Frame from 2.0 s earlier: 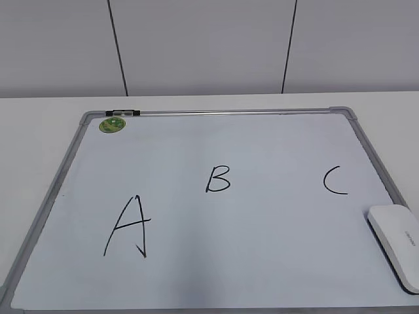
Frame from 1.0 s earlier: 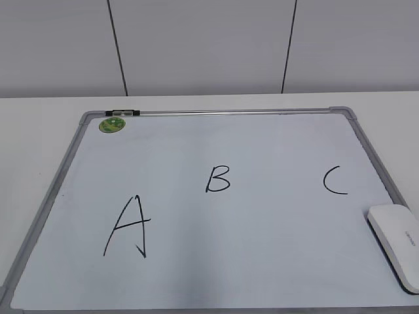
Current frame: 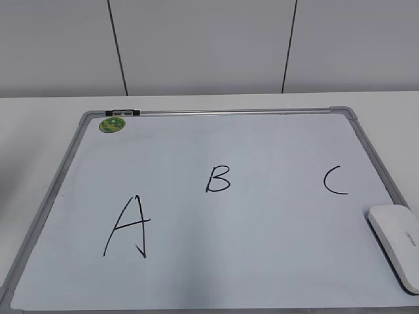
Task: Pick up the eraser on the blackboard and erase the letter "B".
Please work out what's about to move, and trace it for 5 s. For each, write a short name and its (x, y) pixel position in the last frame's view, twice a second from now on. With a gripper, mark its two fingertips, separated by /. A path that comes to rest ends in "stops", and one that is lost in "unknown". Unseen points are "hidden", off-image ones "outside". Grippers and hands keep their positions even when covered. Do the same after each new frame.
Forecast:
robot's left gripper: outside (1, 134)/(32, 134) (49, 145)/(71, 147) (72, 144)/(91, 145) (75, 163)/(93, 164) (78, 164)/(91, 165) (78, 163)/(92, 164) (80, 163)/(93, 163) (85, 166)/(93, 166) stops

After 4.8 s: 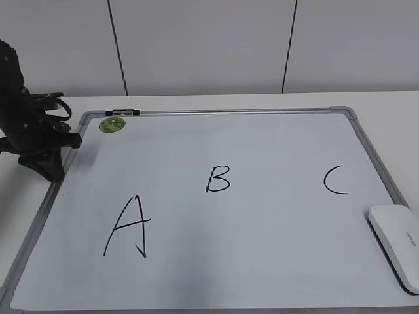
white whiteboard eraser: (403, 248) (403, 248) (403, 248) (403, 248) (403, 248) (403, 248) (403, 248) (396, 241) (372, 217) (295, 187) (261, 169)
robot's right gripper: outside outside outside (399, 252)/outside (389, 236)/outside (382, 252)/outside (384, 249)/outside (385, 249)/outside (354, 214)/(389, 214) (271, 186)/(300, 180) (238, 161)/(265, 155)

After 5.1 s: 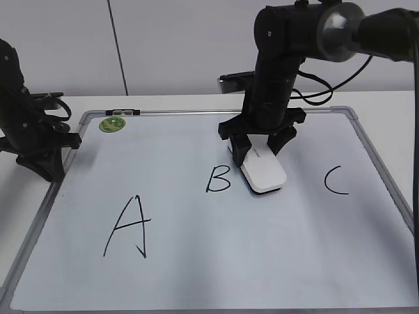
white whiteboard eraser: (258, 167) (259, 171) (256, 173) (233, 184) (219, 190) (219, 190) (222, 188) (253, 169) (283, 154) (351, 153) (386, 190)
robot's right gripper: (238, 163)/(265, 156) (239, 168)/(265, 162) (235, 175)/(260, 166) (210, 186)/(236, 174) (195, 193)/(221, 180) (198, 191)/(224, 178) (206, 187)/(233, 176) (235, 171)/(261, 163) (258, 133)/(286, 128) (333, 148)/(366, 147) (367, 189)/(402, 189)

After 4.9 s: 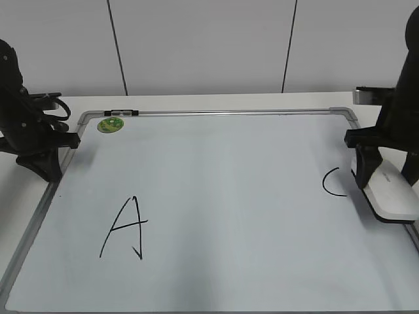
robot's left gripper: (87, 167)/(88, 167) (87, 167)/(88, 167) (87, 167)/(88, 167) (87, 167)/(88, 167) (88, 167)/(89, 167) (73, 157)/(92, 158) (61, 138)/(83, 139) (43, 101)/(65, 101) outside outside outside
robot's right gripper: (364, 186)/(398, 187) (372, 189)/(406, 188) (366, 185)/(399, 184) (361, 192)/(395, 191) (361, 190)/(399, 188) (363, 190)/(403, 188) (367, 169)/(406, 167) (368, 145)/(408, 146) (380, 132)/outside outside outside

